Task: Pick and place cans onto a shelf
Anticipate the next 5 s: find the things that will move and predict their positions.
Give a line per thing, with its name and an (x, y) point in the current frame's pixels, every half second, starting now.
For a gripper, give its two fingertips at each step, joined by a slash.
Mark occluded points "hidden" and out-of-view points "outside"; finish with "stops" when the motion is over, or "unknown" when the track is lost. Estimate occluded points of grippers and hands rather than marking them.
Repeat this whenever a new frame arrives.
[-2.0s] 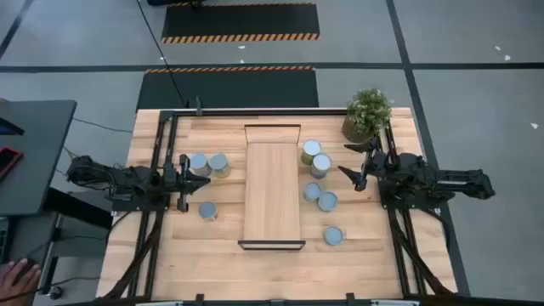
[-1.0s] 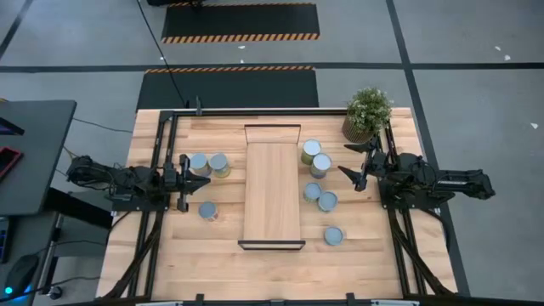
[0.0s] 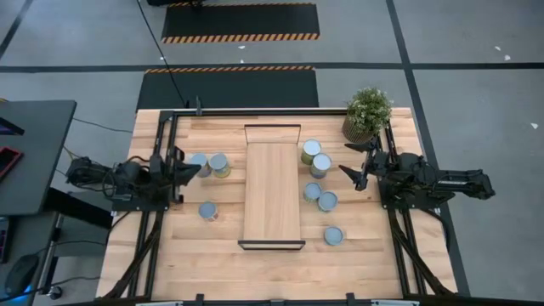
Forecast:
blue-labelled can: (320, 166) (320, 166) (320, 166) (320, 166) (320, 166) (320, 166) (320, 166) (322, 164) (323, 162) (313, 162) (296, 164)
robot's left gripper: (200, 164)/(200, 165) (197, 155)/(197, 156) (195, 163)/(195, 164) (197, 162)/(197, 163) (195, 149)/(198, 158) stops
robot's right gripper: (339, 162)/(346, 142) (346, 143)/(355, 130) (339, 138)/(349, 123) (323, 149)/(333, 132) (318, 159)/(326, 140) (313, 166)/(321, 147) (316, 168)/(326, 151) (321, 169)/(331, 155) (324, 169)/(333, 156) (307, 169)/(315, 154) (290, 168)/(295, 152)

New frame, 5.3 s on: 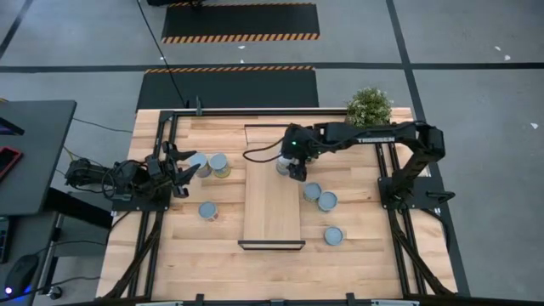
blue-labelled can: (286, 165) (286, 162) (286, 159) (286, 157) (285, 153) (285, 152) hidden hidden hidden (285, 153) (285, 153)
robot's right gripper: (288, 169)/(290, 152) (292, 170)/(294, 150) (298, 156)/(303, 137) (298, 167)/(302, 147) (296, 159)/(301, 140) (293, 162)/(298, 143) (277, 162)/(281, 142) (275, 156)/(282, 138) (278, 160)/(284, 142) (283, 170)/(281, 151) (287, 174)/(284, 154)

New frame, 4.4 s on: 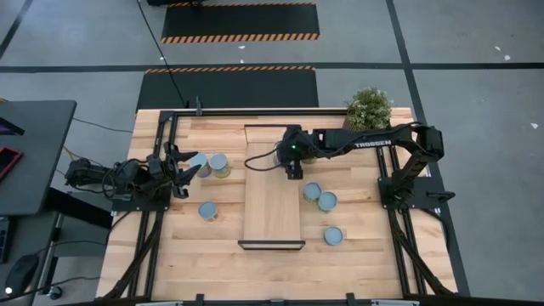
robot's right gripper: (281, 167)/(281, 148) (286, 174)/(283, 154) (293, 161)/(293, 142) (285, 166)/(286, 146) (285, 162)/(288, 143) (289, 160)/(291, 142) (289, 155)/(292, 137) (290, 159)/(292, 140) (301, 162)/(306, 143) (308, 158)/(315, 141) (315, 158)/(323, 140)

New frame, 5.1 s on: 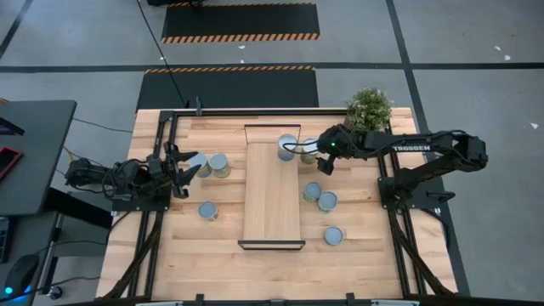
green-labelled can: (310, 152) (310, 152) (310, 152) (310, 152) (311, 154) (311, 156) (288, 168) (264, 179) (260, 178) (261, 177) (262, 172)
robot's right gripper: (316, 159)/(324, 141) (312, 159)/(320, 141) (308, 155)/(316, 138) (304, 156)/(312, 139) (304, 152)/(311, 138) (306, 162)/(311, 145) (284, 184)/(285, 165) (258, 190)/(257, 171) (257, 190)/(255, 171) (259, 189)/(257, 167) (260, 179)/(258, 158)

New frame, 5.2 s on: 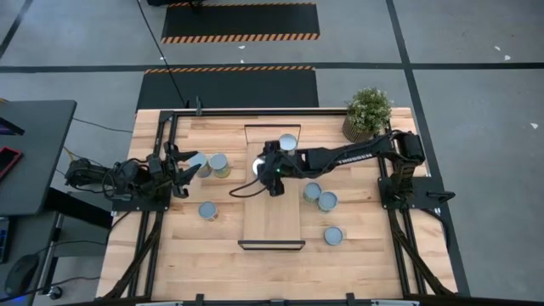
green-labelled can: (262, 170) (262, 169) (262, 164) (264, 157) (264, 151) stops
robot's left gripper: (197, 152)/(200, 164) (197, 152)/(200, 164) (197, 152)/(200, 164) (197, 152)/(200, 164) (197, 152)/(200, 164) (197, 152)/(200, 164) (198, 152)/(201, 164) (198, 152)/(201, 164) (198, 152)/(200, 164) (196, 145)/(199, 155) (198, 134)/(204, 141)
robot's right gripper: (260, 178)/(258, 156) (260, 178)/(259, 156) (260, 174)/(259, 151) (262, 162)/(261, 140) (258, 153)/(259, 131) (256, 156)/(259, 134) (261, 170)/(262, 147) (287, 180)/(289, 157) (302, 190)/(306, 169) (304, 179)/(310, 158) (305, 157)/(312, 134)

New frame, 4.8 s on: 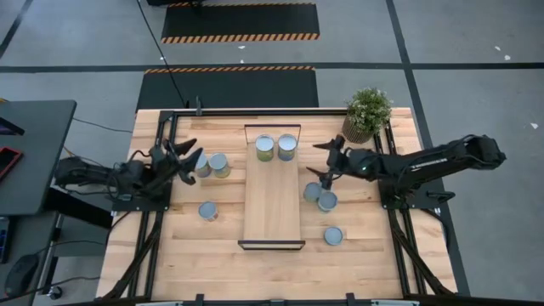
blue and white can: (200, 165) (200, 165) (200, 165) (200, 165) hidden hidden hidden (187, 169) (183, 162) (180, 155) (180, 153)
robot's left gripper: (196, 140)/(202, 148) (206, 137)/(215, 145) (212, 146)/(223, 157) (211, 156)/(220, 171) (205, 156)/(211, 173) (207, 156)/(212, 173) (211, 156)/(216, 173) (206, 153)/(212, 171) (186, 150)/(194, 165) (182, 141)/(193, 154) (182, 142)/(192, 155)

